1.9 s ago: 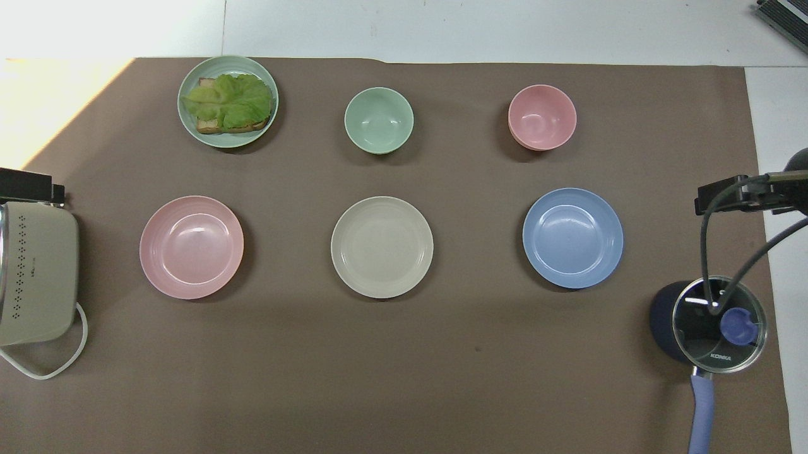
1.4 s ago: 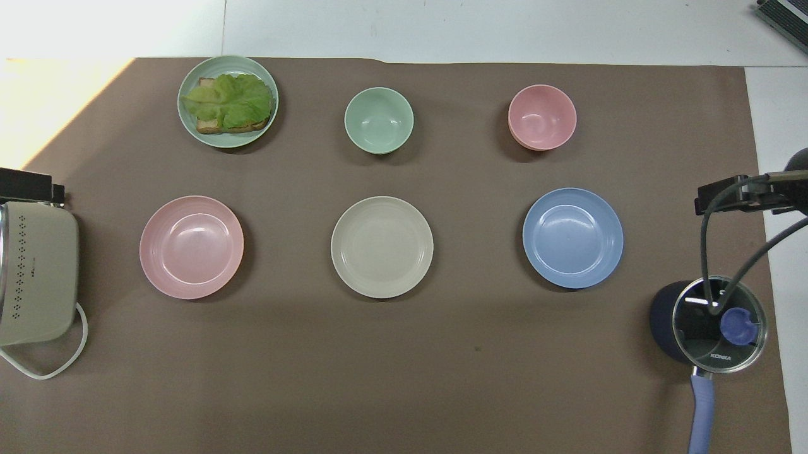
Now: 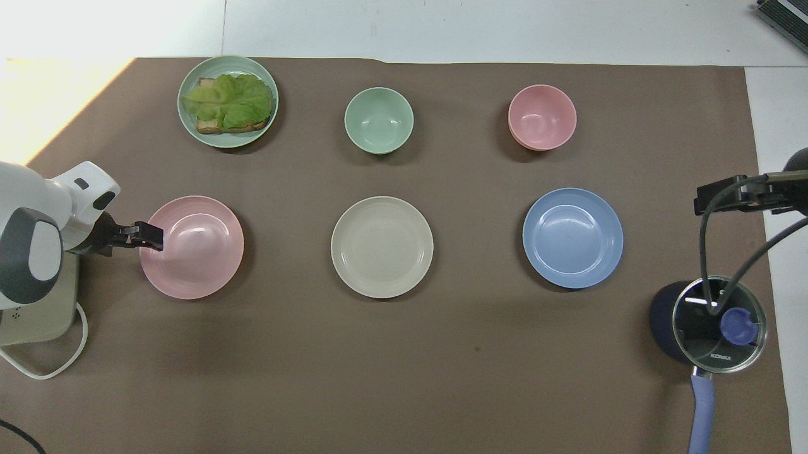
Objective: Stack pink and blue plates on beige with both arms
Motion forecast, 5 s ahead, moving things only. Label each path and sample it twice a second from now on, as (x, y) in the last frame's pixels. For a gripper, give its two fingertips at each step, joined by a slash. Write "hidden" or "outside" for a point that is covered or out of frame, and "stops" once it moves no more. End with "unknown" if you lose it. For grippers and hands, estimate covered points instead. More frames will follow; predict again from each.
pink plate: (192, 247) (192, 247) (191, 244) (204, 239) (295, 243) (360, 247) (381, 247) stops
robot's left gripper: (157, 243)/(108, 249) (169, 259)/(127, 270) (149, 256)/(144, 258) (142, 247)/(139, 248) (247, 250)/(244, 251) (318, 261)/(315, 262) (323, 241)/(286, 250) (222, 193)/(169, 195) (108, 189)/(40, 185) stops

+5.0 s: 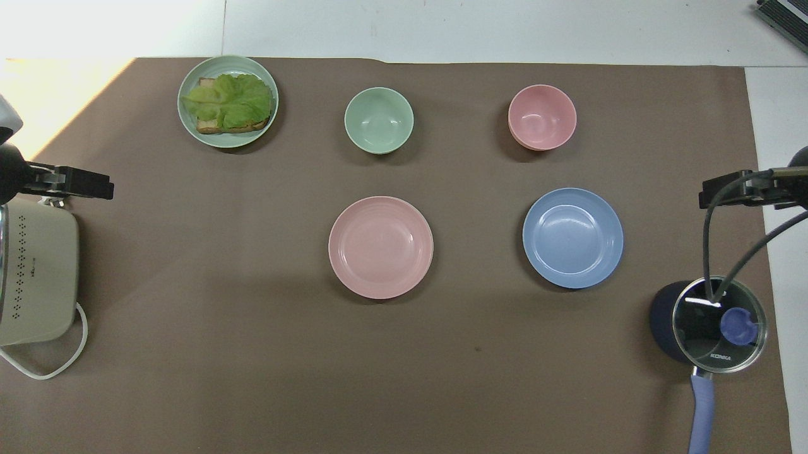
blue plate: (573, 237) (573, 237) (573, 237) (573, 237) (571, 238) (566, 225) (560, 213) (488, 221) (409, 231) (381, 245) (383, 247)
robot's right gripper: (777, 201)/(706, 201) (723, 207)/(663, 206) (680, 223)/(629, 222) (647, 228)/(604, 225) (628, 234)/(607, 232) (613, 228)/(611, 228) (619, 216)/(617, 216) (539, 223)/(537, 223) (462, 241)/(460, 240) (435, 253)/(433, 253) (445, 256)/(421, 251)

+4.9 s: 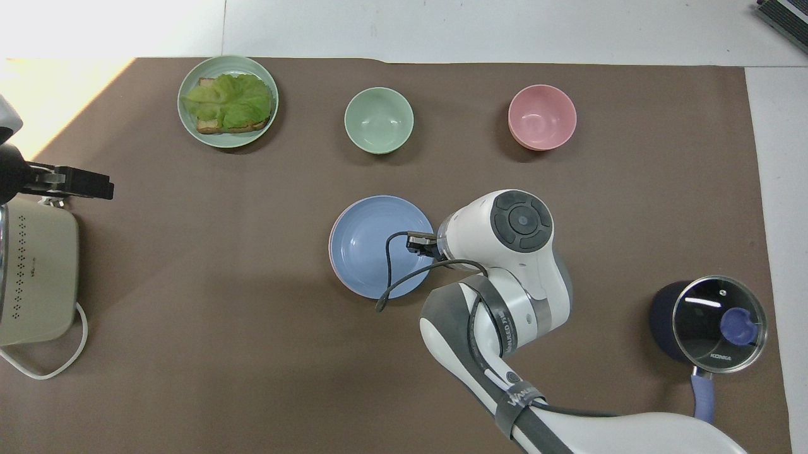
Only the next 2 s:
robot's right gripper: (443, 256)/(422, 252) (493, 237)/(446, 226) (632, 209)/(579, 192) (778, 198)/(713, 182) (802, 205)/(731, 191)

